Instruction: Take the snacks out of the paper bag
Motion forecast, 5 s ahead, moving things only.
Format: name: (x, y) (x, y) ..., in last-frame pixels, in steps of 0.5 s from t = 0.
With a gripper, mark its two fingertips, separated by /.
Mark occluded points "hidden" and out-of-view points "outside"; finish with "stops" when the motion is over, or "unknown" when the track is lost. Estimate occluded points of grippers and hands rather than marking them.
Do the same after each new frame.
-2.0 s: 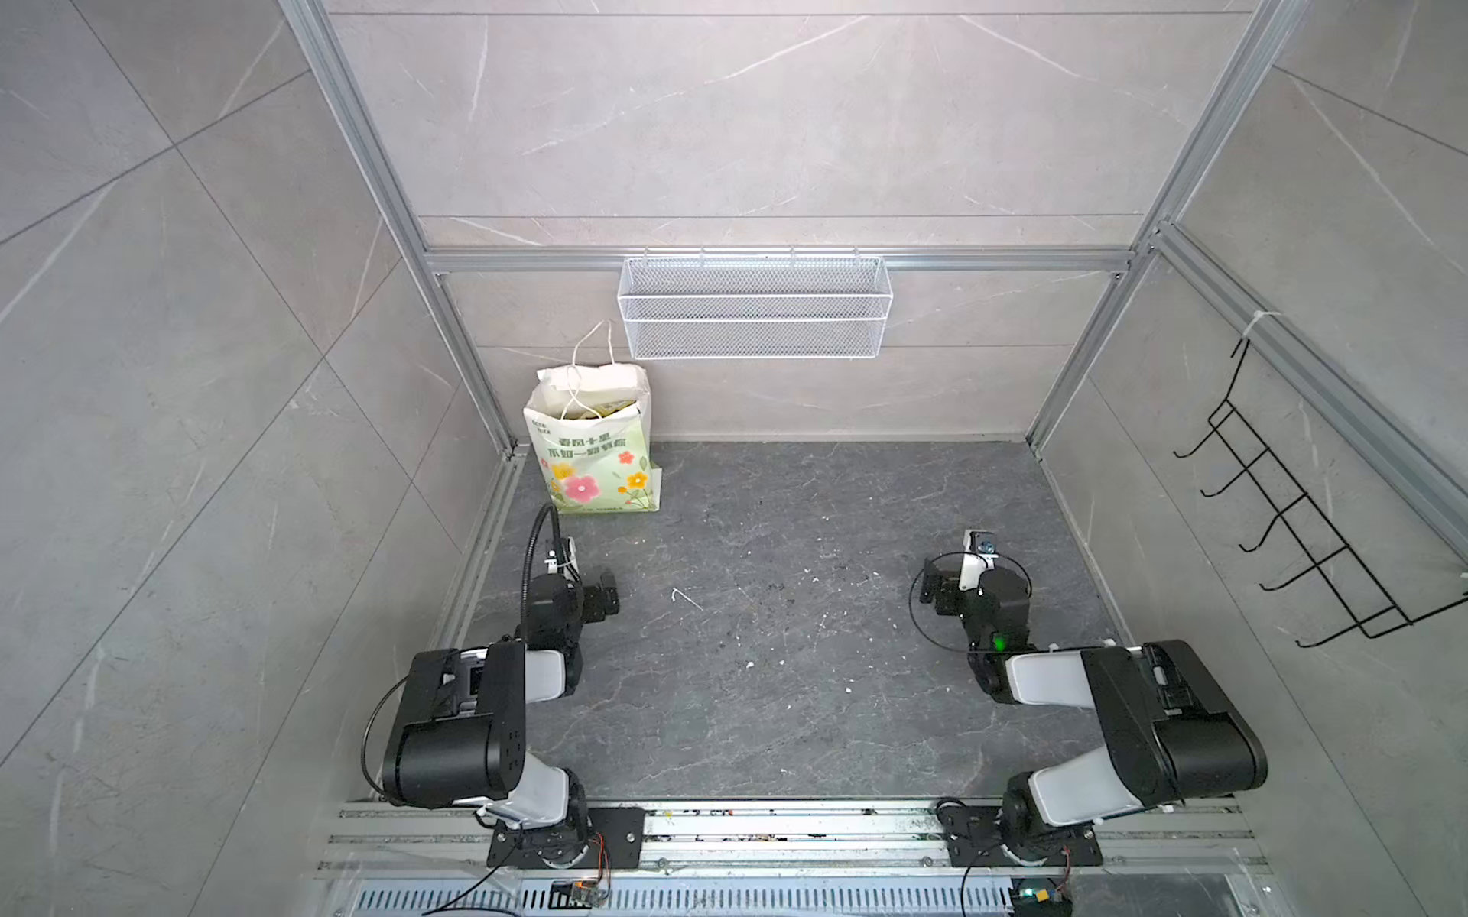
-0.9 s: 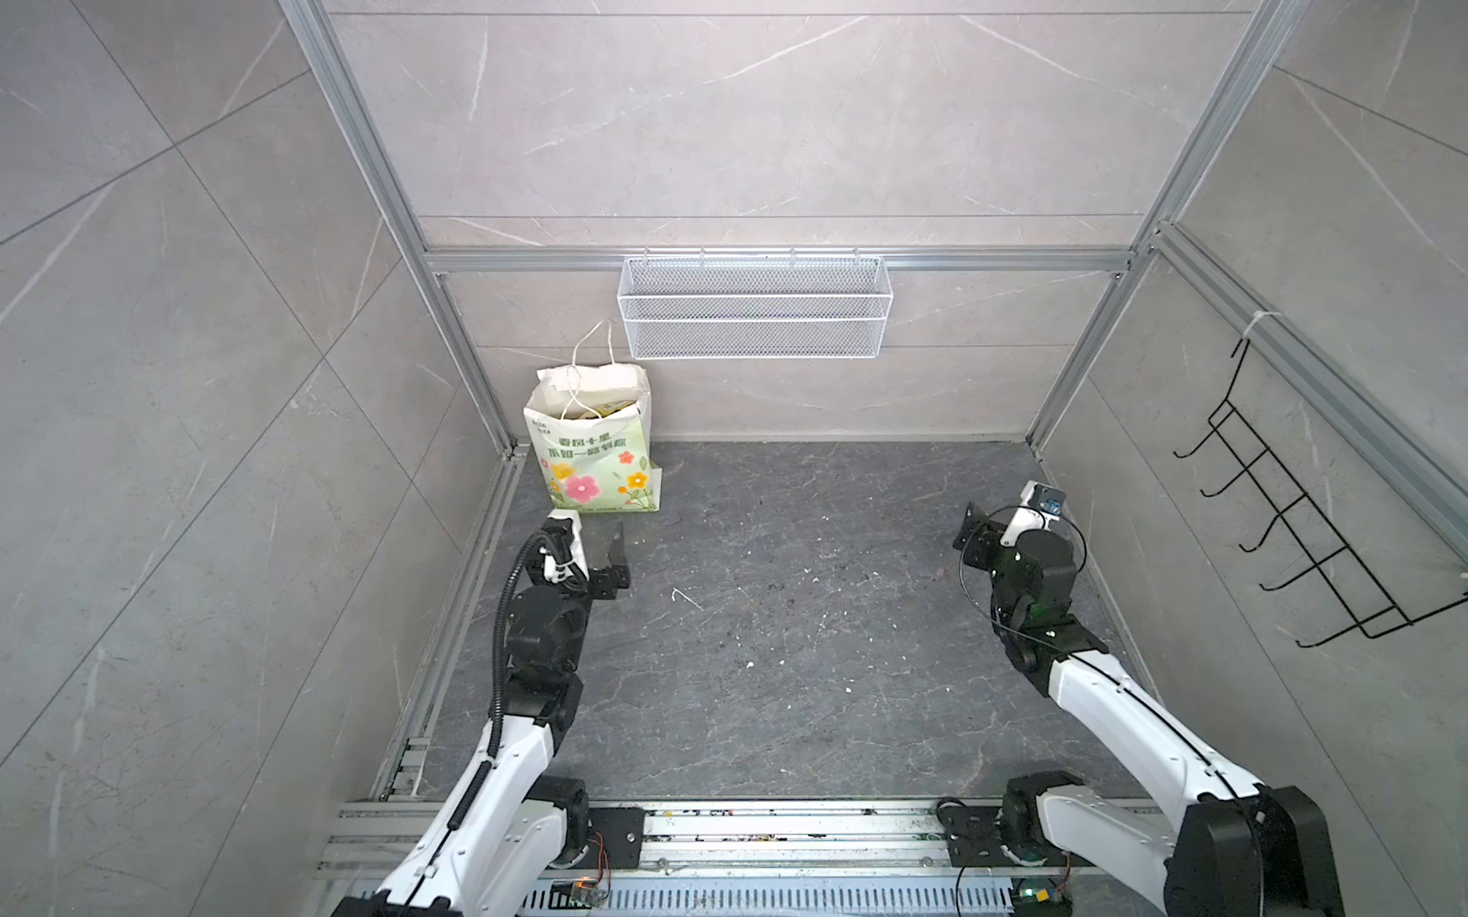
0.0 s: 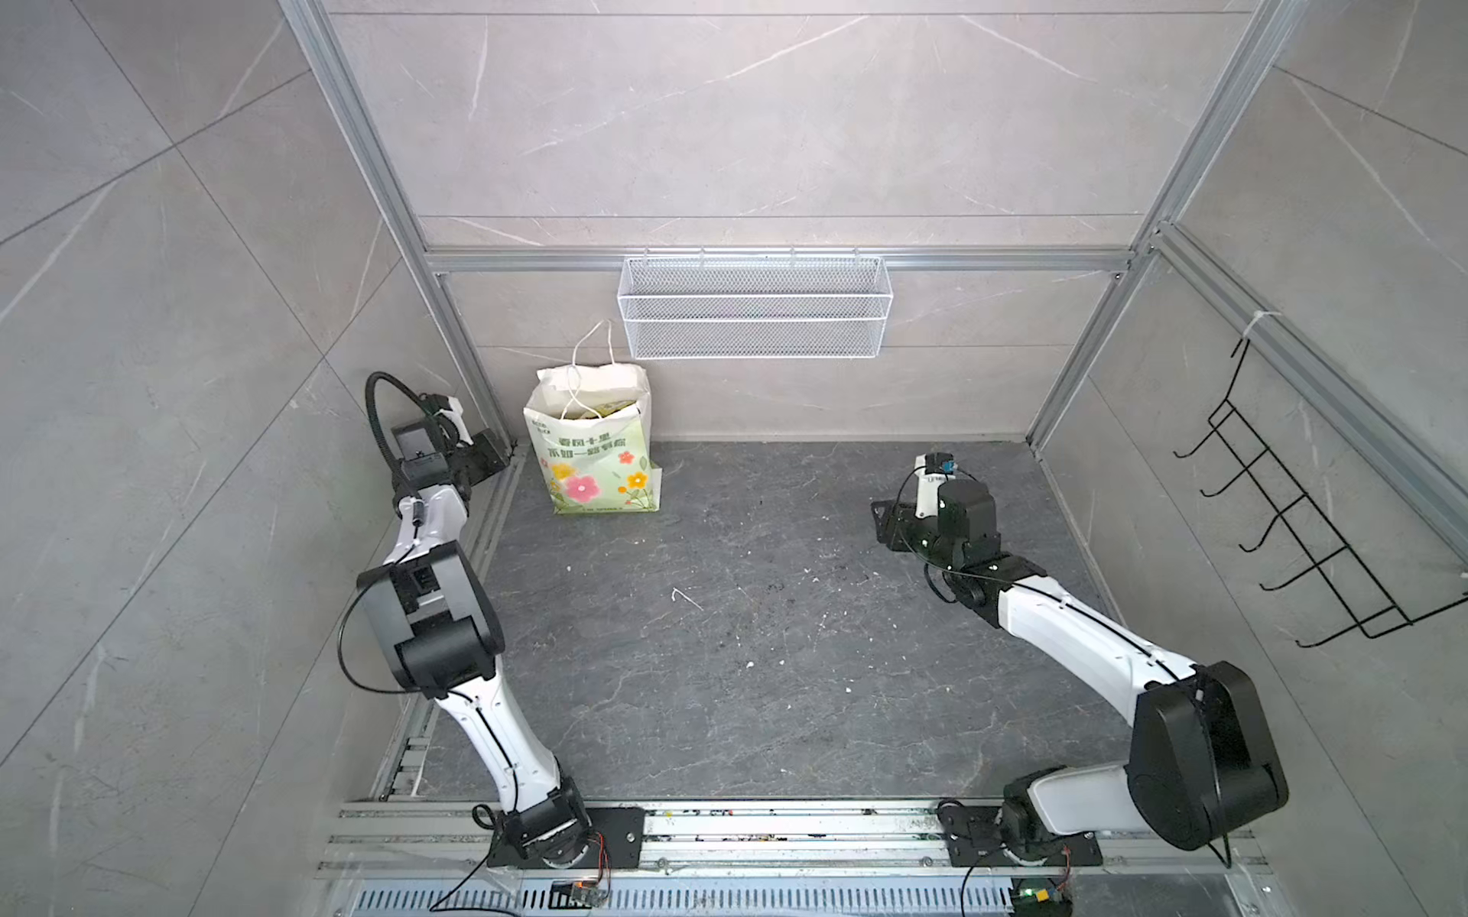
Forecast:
floral paper bag: (594, 442) (594, 442) (599, 442) (616, 442) (644, 440) (649, 440) (651, 440) (703, 458) (765, 483) (808, 498) (806, 501)
yellow snack packet: (594, 420) (594, 420) (596, 420) (612, 419) (641, 418) (647, 417) (649, 417) (704, 437) (764, 466) (806, 482) (804, 485)
orange and white snack packet: hidden hidden hidden hidden hidden hidden hidden hidden (801, 481) (832, 492) (830, 494)
robot's left gripper: (502, 444)/(503, 444) (540, 459)/(541, 459) (564, 462)/(565, 462) (592, 477)/(593, 476) (606, 469)/(607, 469) (603, 441)/(603, 441) (626, 449)/(626, 448) (674, 471)/(674, 470) (722, 496)/(723, 495) (752, 494)/(753, 494) (716, 513)/(717, 513)
robot's right gripper: (873, 506)/(905, 508) (868, 515)/(899, 516) (867, 518)/(898, 518) (864, 518)/(894, 518) (858, 508)/(888, 509) (857, 504)/(886, 505) (844, 495)/(872, 496) (856, 445)/(885, 453) (856, 459)/(882, 469) (910, 468)/(935, 480) (864, 481)/(880, 487)

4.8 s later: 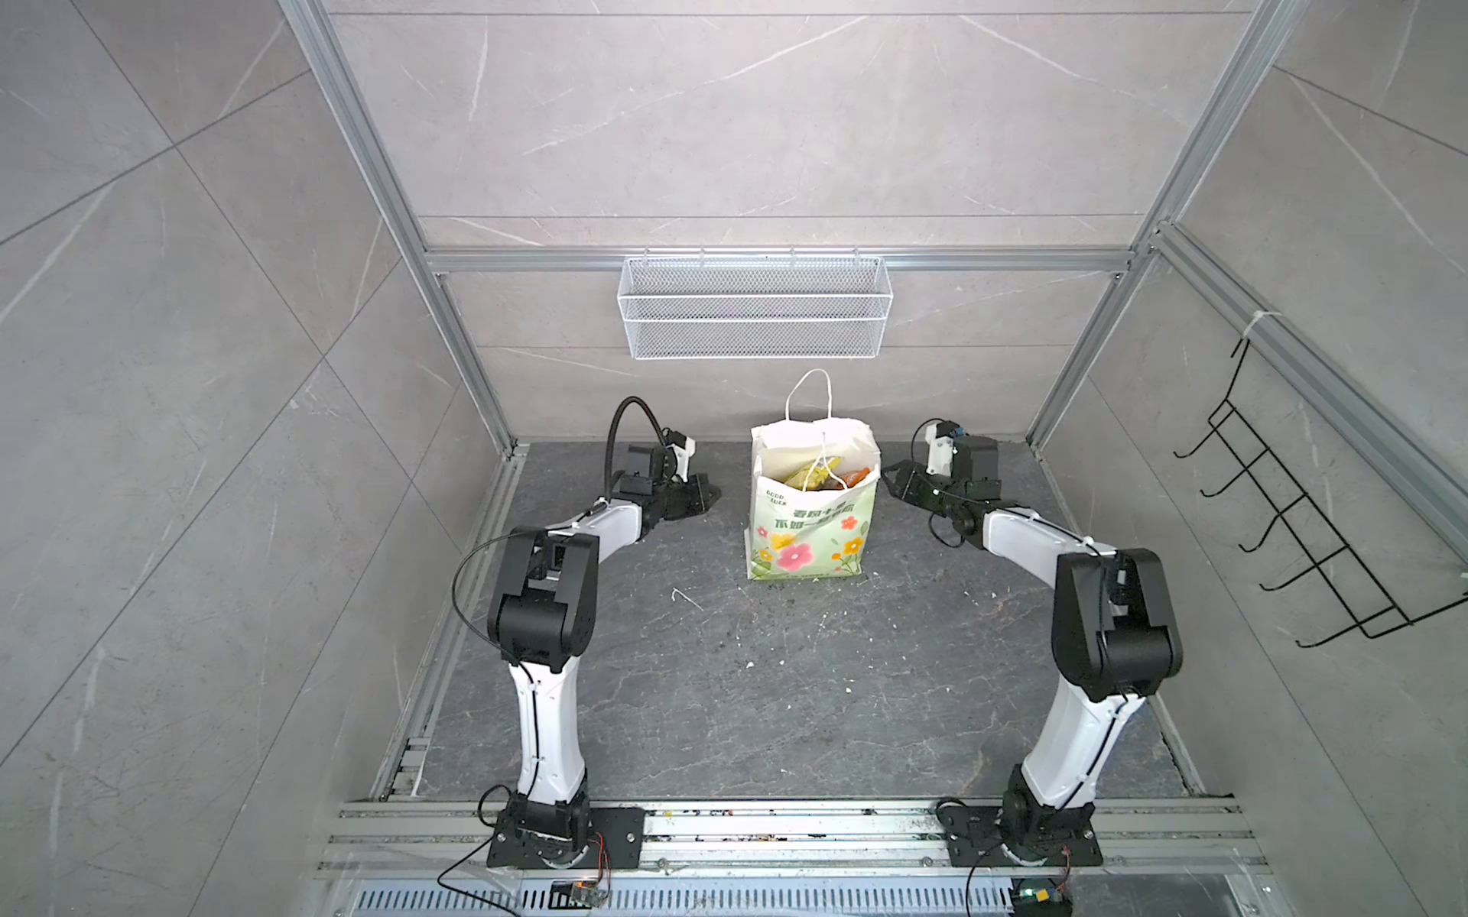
floral paper bag: (812, 500) (798, 504) (778, 510) (762, 516) (769, 516) (771, 516) (771, 516) (771, 516) (771, 516) (771, 517) (777, 527)
yellow snack packet: (810, 484) (795, 487) (778, 491) (766, 495) (770, 497) (771, 497) (771, 497) (771, 497) (771, 497) (769, 499) (772, 513)
orange and white snack packet: (835, 493) (822, 496) (802, 502) (784, 509) (792, 509) (794, 509) (794, 509) (794, 509) (794, 509) (794, 511) (799, 532)
robot's left gripper: (721, 495)/(722, 494) (713, 517)/(714, 517) (691, 547)/(692, 547) (701, 560)/(702, 560) (710, 567)/(712, 566) (684, 432)/(697, 433) (707, 431)/(739, 442) (721, 415)/(747, 435) (735, 439)/(754, 457) (758, 455)/(759, 456) (767, 463)/(768, 464)
robot's right gripper: (882, 472)/(901, 479) (840, 498)/(857, 503) (811, 541)/(827, 543) (817, 527)/(841, 529) (899, 474)/(928, 490) (871, 449)/(897, 455) (867, 473)/(894, 478) (867, 478)/(895, 482) (865, 488)/(894, 491) (866, 485)/(893, 489) (843, 489)/(860, 484)

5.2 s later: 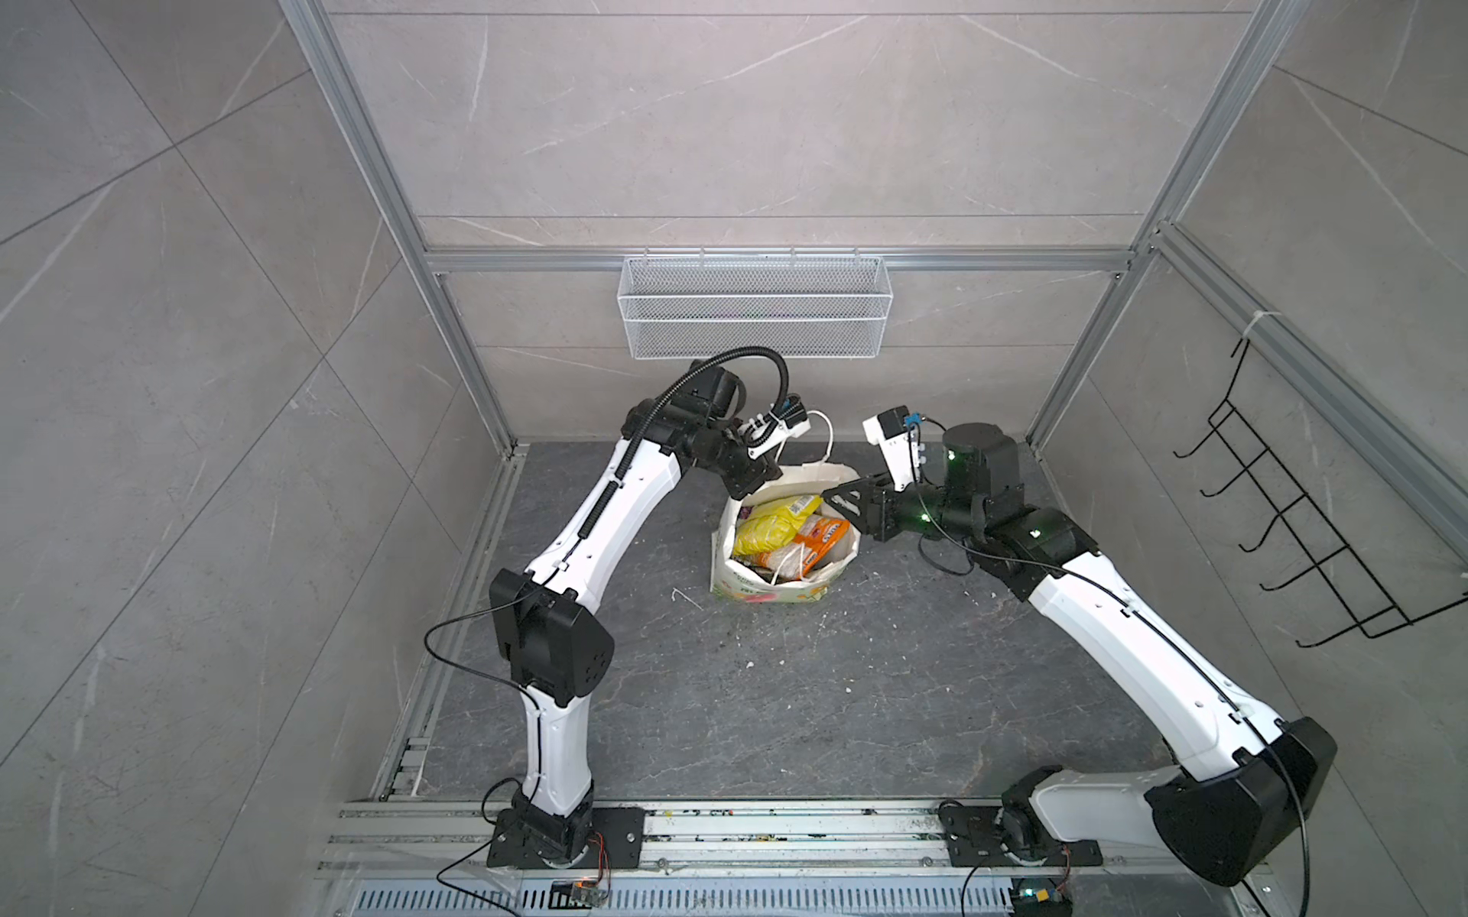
floral paper bag: (782, 534) (796, 552) (803, 557) stops
yellow snack packet: (775, 525) (791, 541) (794, 548) (794, 548) (794, 547) (795, 540) (798, 533) (818, 515) (844, 524) (928, 466) (992, 479)
orange and white snack packet: (803, 548) (815, 570) stops
robot's left gripper: (779, 475)/(780, 476) (786, 498)/(787, 500) (784, 498)/(784, 500) (785, 499)/(786, 500) (786, 499)/(787, 500) (789, 500)/(789, 502) (793, 498)/(794, 500) stops
robot's right gripper: (824, 496)/(837, 490) (805, 537)/(822, 531) (816, 529)/(843, 530) (802, 543)/(829, 548) (797, 544)/(812, 548) (797, 543)/(802, 544) (809, 526)/(810, 526) (821, 509)/(821, 509) (861, 500)/(862, 500) (950, 466)/(951, 465) (992, 474)/(993, 474)

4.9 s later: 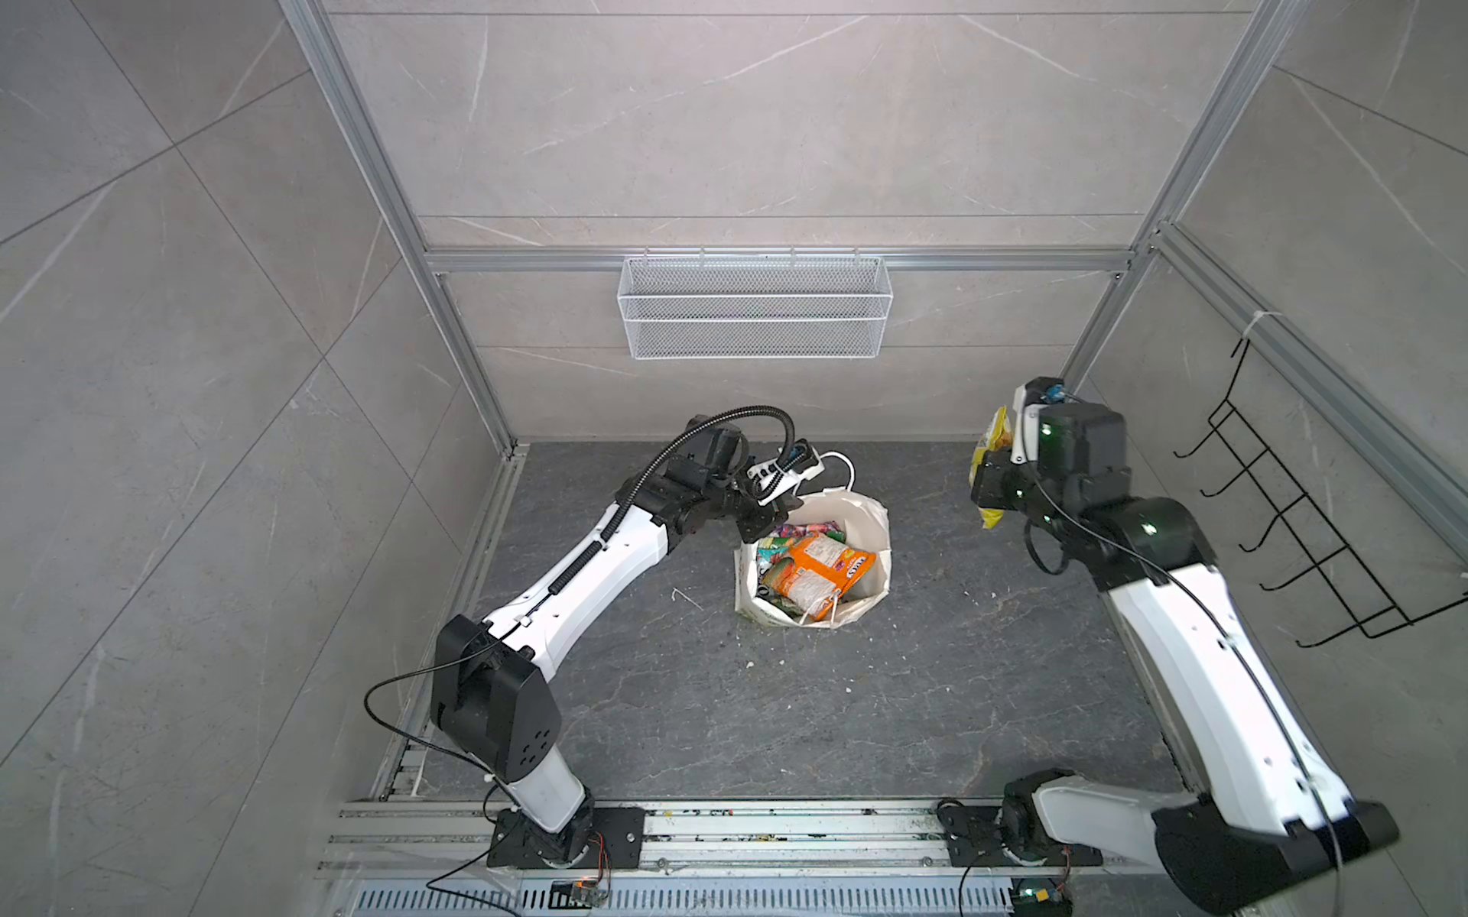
yellow snack packet: (993, 468) (988, 509) stops
robot's left gripper: (800, 504)/(801, 505) (801, 504)/(802, 505) (804, 502)/(805, 504) (805, 500)/(806, 501) (807, 502)/(808, 504) (809, 512)/(809, 513) (804, 524)/(804, 526) (806, 523)/(807, 525) (815, 533)/(816, 534) stops
robot's right gripper: (990, 460)/(991, 460) (980, 495)/(981, 495) (969, 510)/(970, 509) (956, 512)/(979, 498) (939, 448)/(958, 447) (847, 559)/(851, 555) (815, 604)/(821, 600) (841, 593)/(862, 589) (849, 577)/(884, 578) (847, 578)/(881, 580) (836, 583)/(844, 584)

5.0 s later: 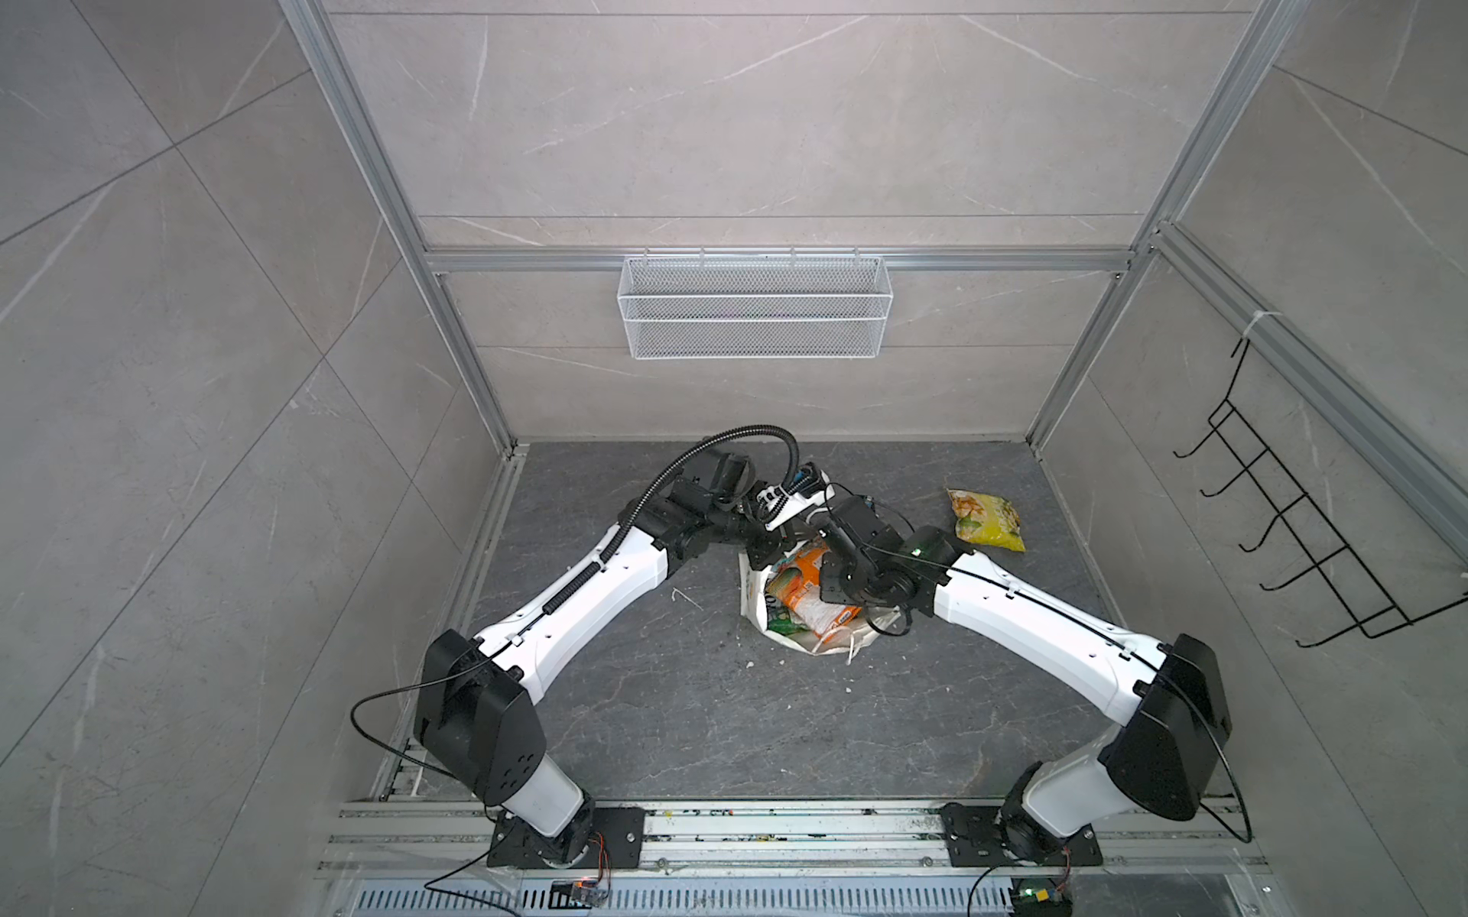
orange and white snack packet: (819, 591) (819, 589) (818, 589) (817, 589) (811, 583) (817, 575) (828, 567) stops
robot's right gripper: (834, 582)/(842, 583) (839, 576)/(868, 578) (848, 599)/(883, 603) (831, 599)/(859, 604) (830, 588)/(832, 588) (830, 562)/(831, 562) (833, 549)/(834, 549) (830, 560)/(837, 560) (831, 564)/(849, 566) (836, 564)/(839, 565) (843, 550)/(844, 550)

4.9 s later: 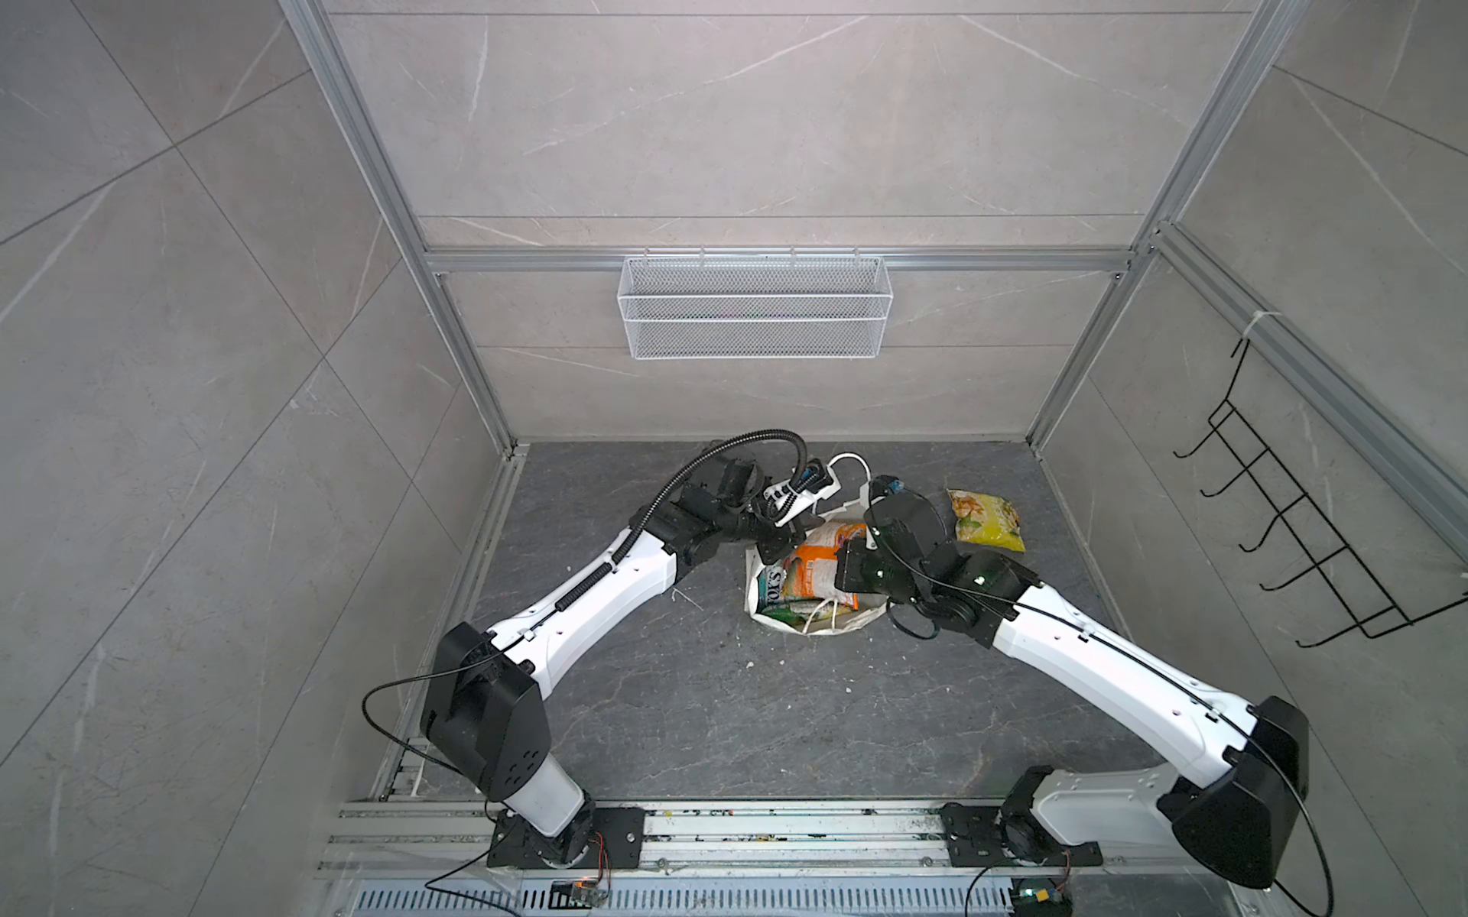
floral paper bag: (817, 566) (814, 552) (771, 532) (773, 539) (775, 547) (779, 552) stops
orange and white snack packet: (828, 566) (807, 543) (784, 493) (855, 494) (924, 493) (939, 496) (931, 503) (916, 506) stops
robot's left gripper: (822, 521)/(823, 523) (788, 490)/(788, 491) (763, 468)/(765, 469) (761, 489)/(762, 490) (767, 495)/(768, 497) (776, 500)/(777, 502) stops
robot's right gripper: (840, 554)/(841, 554) (819, 530)/(820, 530) (803, 476)/(803, 476) (873, 497)/(874, 496) (947, 484)/(948, 484) (908, 475)/(909, 474) (922, 479)/(923, 479) (909, 488)/(910, 487) (884, 501)/(891, 497) (871, 509)/(877, 508) (882, 501)/(889, 501)

